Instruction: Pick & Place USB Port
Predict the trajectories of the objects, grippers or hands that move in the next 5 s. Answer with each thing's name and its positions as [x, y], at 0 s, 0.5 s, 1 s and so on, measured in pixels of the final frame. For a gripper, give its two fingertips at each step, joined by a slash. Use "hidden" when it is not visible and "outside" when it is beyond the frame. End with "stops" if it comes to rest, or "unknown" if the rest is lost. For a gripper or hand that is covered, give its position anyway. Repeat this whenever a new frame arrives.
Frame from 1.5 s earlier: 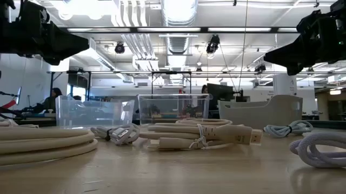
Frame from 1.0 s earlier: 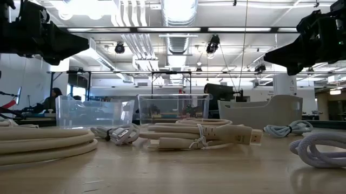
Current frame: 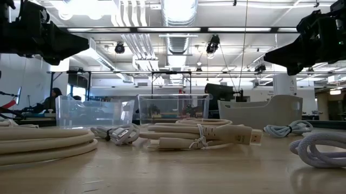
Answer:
robot's left gripper: [86, 52]/[86, 48] [86, 52]/[86, 48] [86, 52]/[86, 48] [86, 52]/[86, 48] [86, 52]/[86, 48] [86, 51]/[86, 49] [86, 51]/[87, 48] [85, 40]/[84, 35] [81, 52]/[76, 46] [40, 95]/[27, 89] [11, 113]/outside
robot's right gripper: [265, 57]/[264, 59] [265, 57]/[264, 59] [265, 57]/[264, 59] [265, 57]/[264, 59] [265, 57]/[264, 59] [265, 57]/[264, 59] [265, 57]/[264, 59] [265, 28]/[264, 30] [256, 10]/[255, 14] [229, 11]/[231, 14] [215, 8]/[217, 11]

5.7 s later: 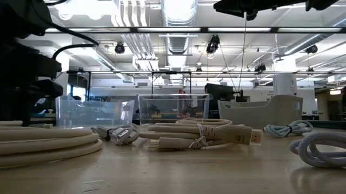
coiled white cable: [21, 128] [44, 117] [67, 107] [90, 97] [88, 112] stops
coiled white cable: [47, 147] [50, 148] [54, 149] [57, 150] [57, 150] [57, 150] [57, 150] [57, 150] [57, 150] [58, 150] [59, 142]
robot's left gripper: [15, 139]/[2, 141] [86, 75]/[83, 77] [106, 57]/[108, 59] [87, 83]/[88, 85] [84, 87]/[86, 93] [104, 71]/[106, 75] [122, 56]/[118, 52] [107, 70]/[98, 62] [108, 84]/[99, 73] [87, 117]/[77, 111] [76, 145]/[65, 147]
robot's right gripper: [213, 8]/[215, 10] [213, 8]/[215, 10] [213, 8]/[215, 10] [213, 8]/[215, 10] [212, 12]/[214, 14] [203, 43]/[205, 44] [195, 69]/[197, 68] [196, 81]/[197, 81] [195, 78]/[196, 79] [200, 83]/[200, 84] [204, 89]/[204, 90]

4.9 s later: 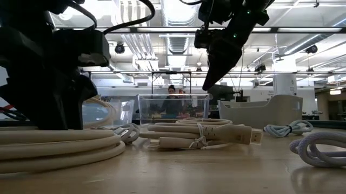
coiled white cable: [58, 150] [61, 109] [97, 53] [119, 58] [111, 77] [108, 80] [103, 85] [97, 95] [97, 104] [101, 105] [102, 107]
robot's left gripper: [76, 145]/[64, 147] [91, 110]/[90, 110] [115, 48]/[115, 48] [106, 47]/[108, 48] [100, 68]/[102, 69] [99, 71]/[101, 73] [93, 68]/[94, 70] [85, 77]/[87, 78] [86, 87]/[90, 91] [94, 76]/[99, 81] [106, 78]/[110, 82]
robot's right gripper: [204, 89]/[204, 89] [204, 89]/[205, 90] [205, 90]/[205, 90] [206, 90]/[206, 91] [206, 90]/[206, 91] [206, 91]/[207, 91] [211, 97]/[211, 97] [212, 100]/[212, 100] [210, 98]/[210, 98] [210, 98]/[209, 98] [197, 95]/[197, 97]

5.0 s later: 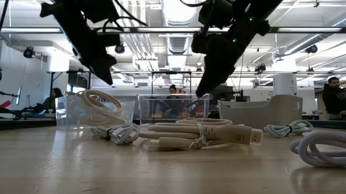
coiled cream cable: [204, 125] [204, 125] [202, 125] [195, 116] [181, 69] [180, 67] [180, 89] [181, 97] [177, 102] stops
robot's left gripper: [106, 78]/[110, 82] [111, 73]/[114, 76] [111, 73]/[114, 76] [111, 73]/[114, 76] [107, 78]/[110, 81] [108, 78]/[111, 81] [109, 77]/[112, 80] [109, 78]/[112, 80] [109, 78]/[112, 80] [110, 78]/[113, 80] [113, 78]/[116, 79]
robot's right gripper: [197, 95]/[197, 97] [194, 117]/[194, 117] [191, 132]/[192, 131] [193, 129]/[194, 129] [172, 65]/[172, 65] [170, 65]/[170, 65] [172, 87]/[172, 87] [173, 86]/[174, 87] [170, 78]/[171, 80] [174, 68]/[176, 72] [185, 71]/[183, 76]

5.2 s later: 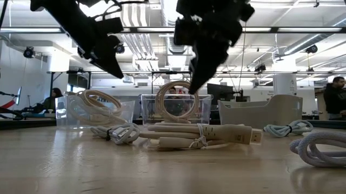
white HDMI cable with twist tie: [199, 136] [199, 136] [199, 136] [200, 135] [187, 111] [177, 89] [175, 75] [172, 61] [172, 83] [171, 102] [170, 105]
robot's right gripper: [193, 88]/[191, 93] [203, 120]/[201, 121] [196, 121]/[197, 124] [194, 136]/[194, 137] [178, 121]/[178, 121] [162, 70]/[162, 69] [171, 44]/[171, 44] [177, 51]/[178, 51] [173, 77]/[174, 76] [172, 85]/[173, 83] [175, 80]/[176, 75]

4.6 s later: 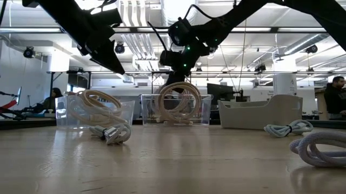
light blue braided cable: [288, 129] [288, 129] [288, 129] [288, 129] [288, 129] [287, 129] [271, 116] [246, 86] [248, 86] hidden hidden
robot's left gripper: [120, 71]/[122, 71] [120, 71]/[122, 71] [116, 77]/[118, 77] [121, 71]/[119, 69] [123, 68]/[122, 66] [126, 65]/[125, 63] stops
robot's right gripper: [172, 85]/[173, 82] [176, 77]/[178, 72] [179, 68]/[181, 66] [206, 64]/[206, 66] [276, 106]/[270, 106] [297, 135]/[289, 134] [285, 134]/[285, 134] [241, 85]/[241, 85] [254, 87]/[254, 87] [253, 114]/[252, 114] [250, 121]/[249, 120]

